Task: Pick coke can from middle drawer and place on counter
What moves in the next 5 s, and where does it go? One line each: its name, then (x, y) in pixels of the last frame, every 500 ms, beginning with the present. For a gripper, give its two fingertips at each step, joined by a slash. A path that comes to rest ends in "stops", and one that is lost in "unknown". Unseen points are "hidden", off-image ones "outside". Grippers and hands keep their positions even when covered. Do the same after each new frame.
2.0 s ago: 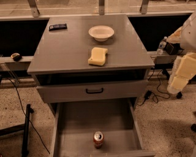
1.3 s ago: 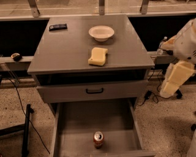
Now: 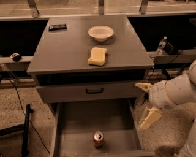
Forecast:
red coke can: (98, 140) (98, 140) (98, 140) (98, 140) (98, 140) (98, 140) (98, 140) (98, 140) (98, 139) (99, 136) (105, 128)
robot gripper: (136, 85)/(140, 129) (126, 90)/(127, 133) (122, 94)/(122, 135) (112, 98)/(112, 138) (99, 108)/(97, 144) (98, 111)/(97, 146) (96, 118)/(96, 152) (93, 125)/(93, 148) (92, 130)/(92, 144) (93, 128)/(94, 141) (98, 120)/(98, 134)

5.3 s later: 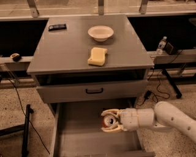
red coke can: (108, 122) (113, 119) (128, 107) (140, 86) (143, 68) (142, 50) (134, 42) (129, 46) (126, 47) stops
robot gripper: (101, 115)/(102, 129) (106, 110)/(106, 124) (125, 95)/(123, 109) (135, 73)/(135, 86) (138, 53)/(137, 64) (137, 35)/(135, 43) (129, 27)/(127, 35) (125, 31)/(121, 39) (123, 32)/(119, 40) (124, 31)/(119, 42) (126, 29)/(118, 48)

